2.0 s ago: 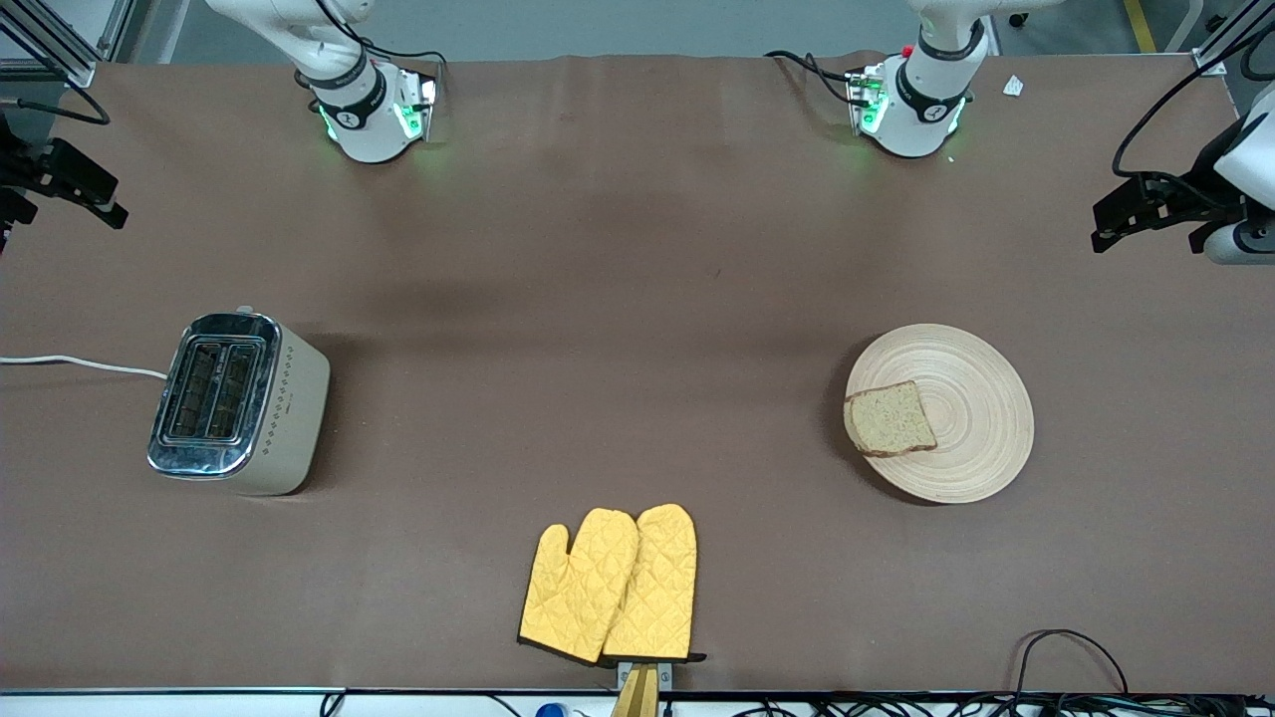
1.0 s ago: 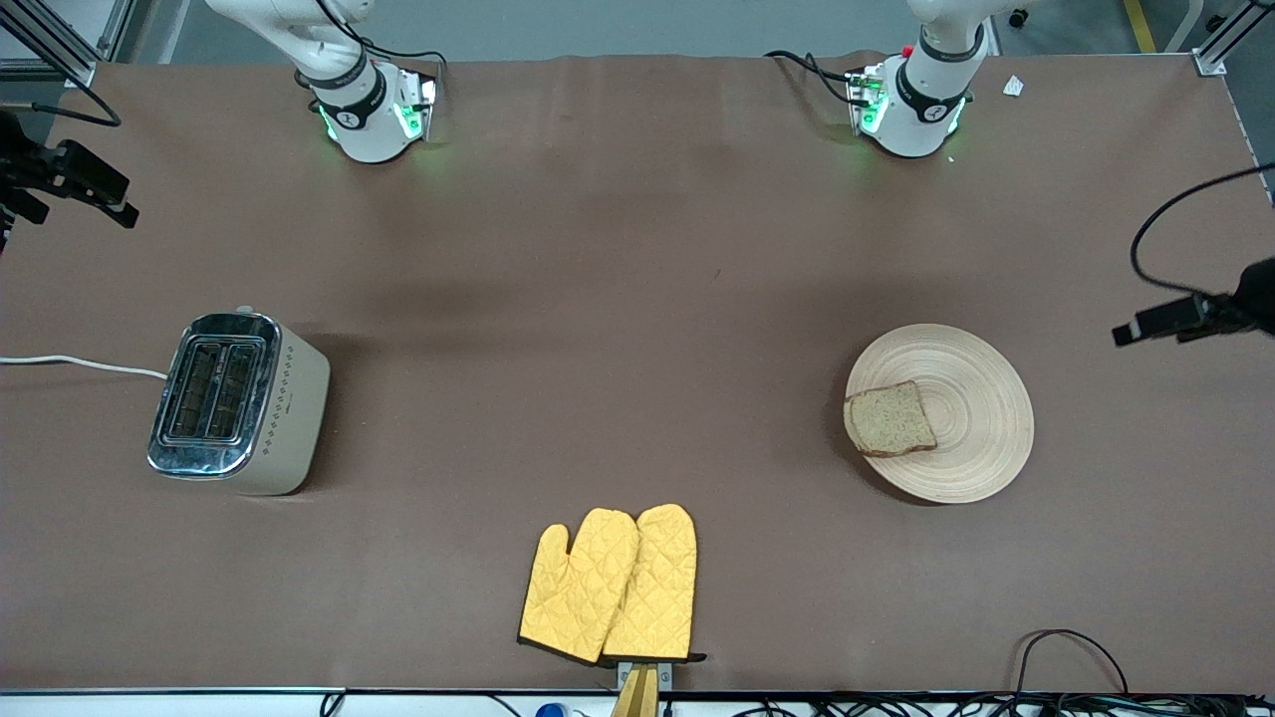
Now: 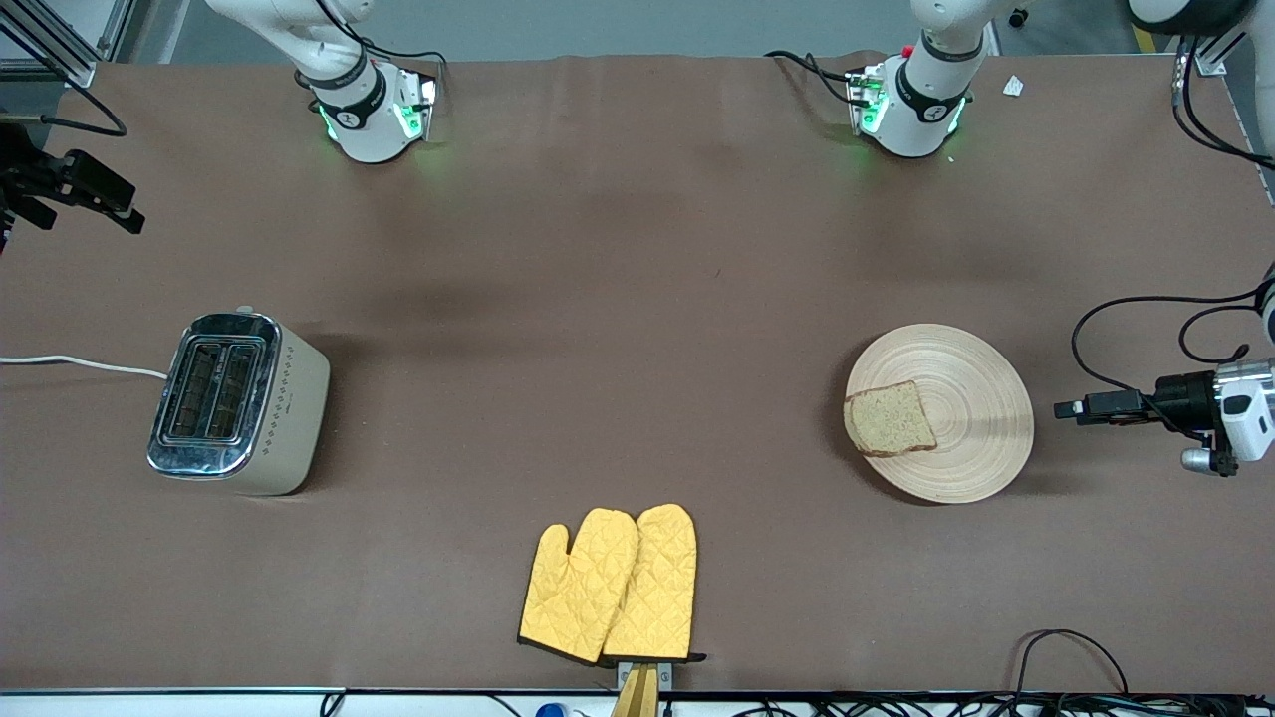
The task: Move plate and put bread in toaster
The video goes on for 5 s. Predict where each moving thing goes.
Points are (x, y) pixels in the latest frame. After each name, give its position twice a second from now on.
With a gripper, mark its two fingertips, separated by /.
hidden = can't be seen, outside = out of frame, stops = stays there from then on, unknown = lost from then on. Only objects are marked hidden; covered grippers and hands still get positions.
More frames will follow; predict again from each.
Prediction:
round wooden plate: (938, 412) (938, 412) (938, 412) (938, 412) (930, 411) (885, 413) (802, 419) (692, 414) (612, 409) (586, 405) (579, 404)
slice of bread: (889, 418) (889, 418) (889, 418) (889, 418) (878, 416) (828, 413) (743, 416) (635, 413) (558, 412) (535, 409) (531, 408)
robot's left gripper: (1056, 413)/(1076, 420) (1037, 414)/(1049, 424) (1023, 414)/(1031, 421) (1016, 416)/(1020, 419) (1015, 417)/(1016, 418) (975, 425)/(976, 427) (895, 439)/(896, 441) (767, 432)/(769, 434) (689, 420)/(691, 421) (659, 410)/(661, 412) (653, 412)/(658, 416)
robot's right gripper: (57, 223)/(139, 227) (59, 223)/(141, 227) (59, 223)/(142, 227) (60, 223)/(142, 227) (60, 223)/(142, 226) (79, 245)/(159, 246) (200, 321)/(268, 331) (332, 383)/(388, 395) (389, 404)/(442, 413) (444, 396)/(494, 401) (457, 394)/(496, 397)

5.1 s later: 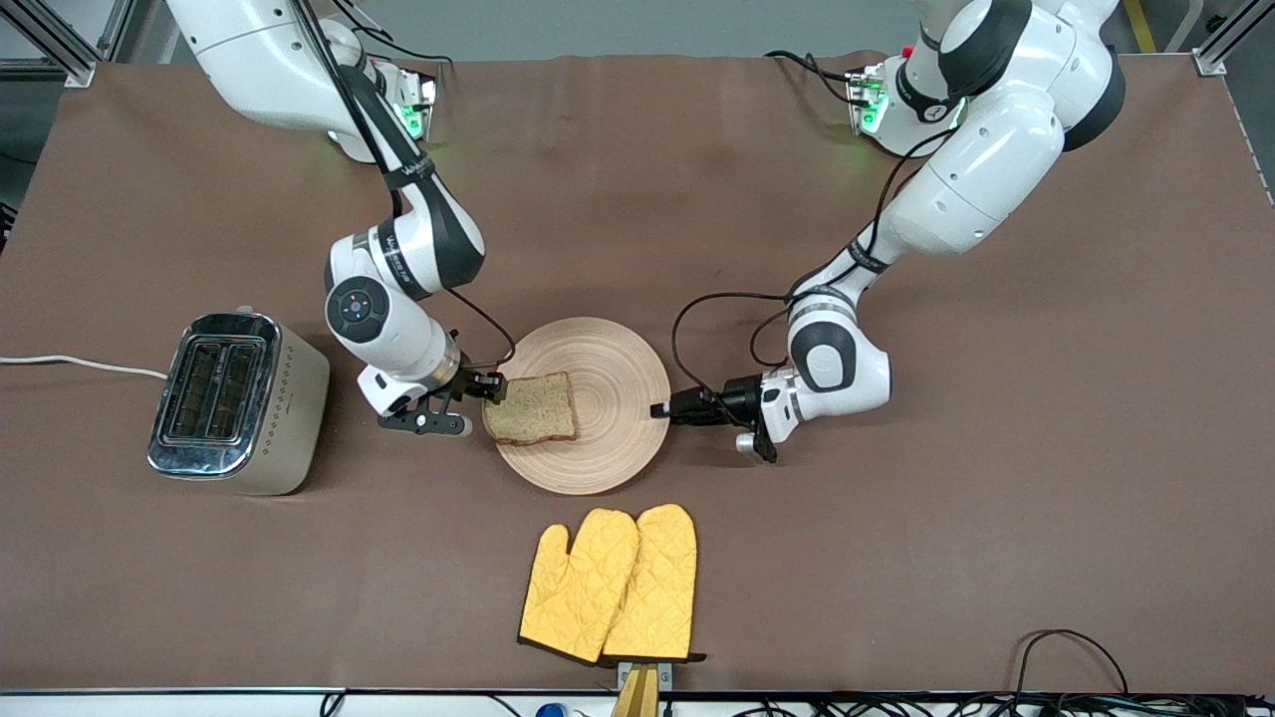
slice of bread: (530, 408) (530, 408) (528, 409) (492, 402) (432, 386) (277, 388) (259, 391) (235, 389) (216, 386) (206, 385) (202, 386)
robot's left gripper: (650, 412)/(660, 418) (664, 428)/(685, 433) (753, 475)/(781, 472) (837, 474)/(875, 470) (931, 425)/(995, 423) (1031, 358)/(1113, 353) (1096, 281)/(1188, 266) (1094, 249)/(1176, 239) (1078, 254)/(1160, 246) stops
robot's right gripper: (459, 396)/(495, 399) (473, 404)/(503, 406) (490, 406)/(495, 406) (476, 397)/(482, 397) (343, 365)/(350, 367) (237, 369)/(244, 371) (201, 374)/(209, 376) (172, 373)/(180, 375) (171, 360)/(178, 362) (163, 356)/(171, 358) (156, 355)/(163, 357)

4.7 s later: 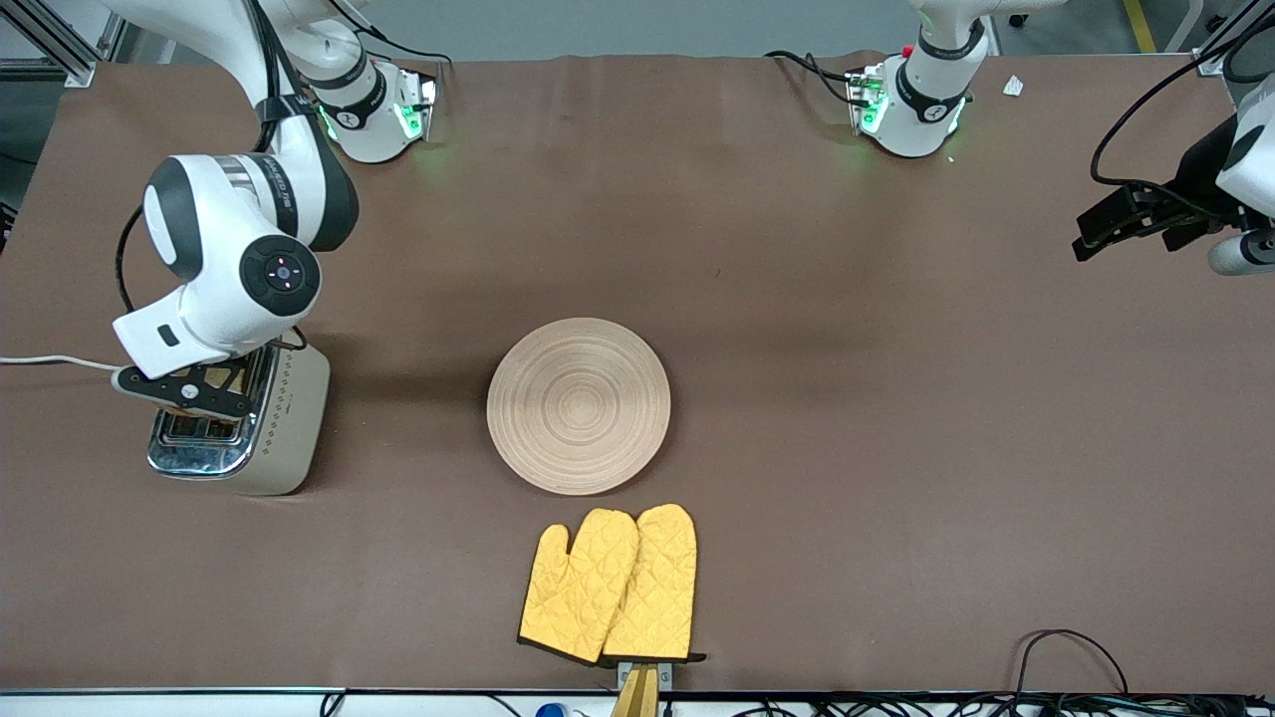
robot's right gripper: (161, 355)/(168, 357) (156, 356)/(164, 358) (157, 365)/(164, 367) (164, 372)/(171, 374) (170, 374)/(177, 377) (140, 364)/(203, 385) (172, 357)/(244, 386) (185, 317)/(258, 350) (110, 267)/(198, 277) (32, 264)/(113, 265) (40, 266)/(123, 265)

